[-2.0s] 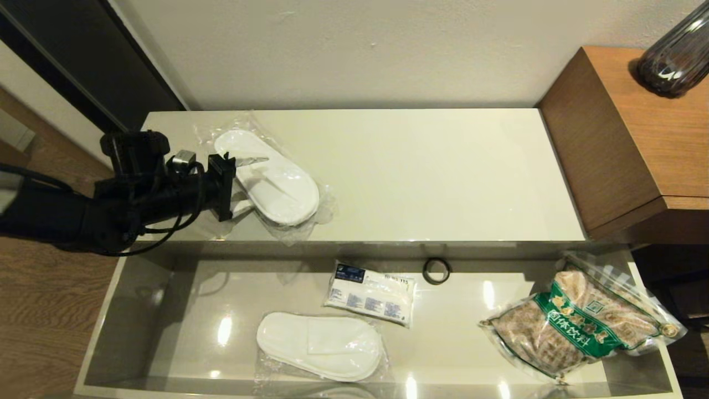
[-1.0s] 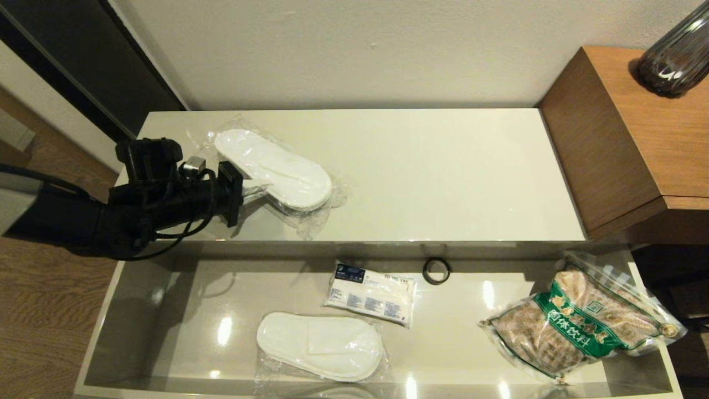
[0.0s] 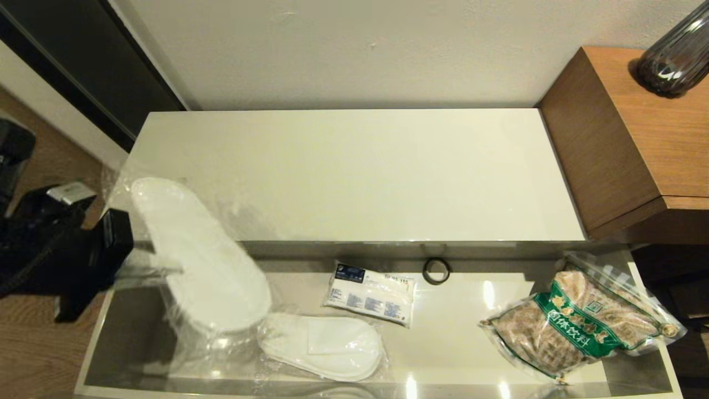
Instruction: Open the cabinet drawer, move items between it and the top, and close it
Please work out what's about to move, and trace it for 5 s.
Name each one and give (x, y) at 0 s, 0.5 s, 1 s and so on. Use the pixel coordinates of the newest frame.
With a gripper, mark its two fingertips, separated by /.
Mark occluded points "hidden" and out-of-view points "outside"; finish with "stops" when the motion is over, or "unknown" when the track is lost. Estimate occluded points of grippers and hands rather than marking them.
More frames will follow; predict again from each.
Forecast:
wrapped white slippers: (201, 259) (199, 302) (197, 345) (213, 344) (235, 346) stops
robot's left gripper: (183, 276)/(186, 273) (164, 350)/(168, 345) (184, 351)/(188, 347) (202, 344)/(205, 340) (206, 343)/(219, 329) (196, 348)/(232, 305) outside outside outside outside outside

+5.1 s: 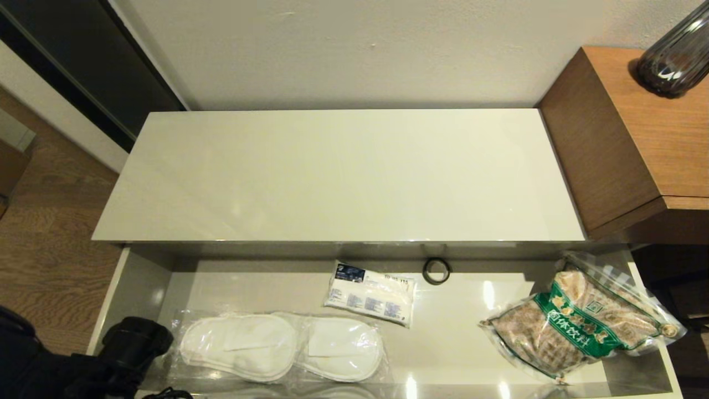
wrapped white slippers: (238, 346) (243, 317) (248, 287) hidden hidden hidden hidden hidden hidden hidden hidden
glossy white cabinet drawer: (378, 324) (380, 307) (380, 279) (379, 262) stops
robot's left gripper: outside (186, 389)/(188, 387) (197, 328)/(199, 326) (197, 257)/(199, 255) (178, 244)/(180, 242) outside outside outside outside outside outside

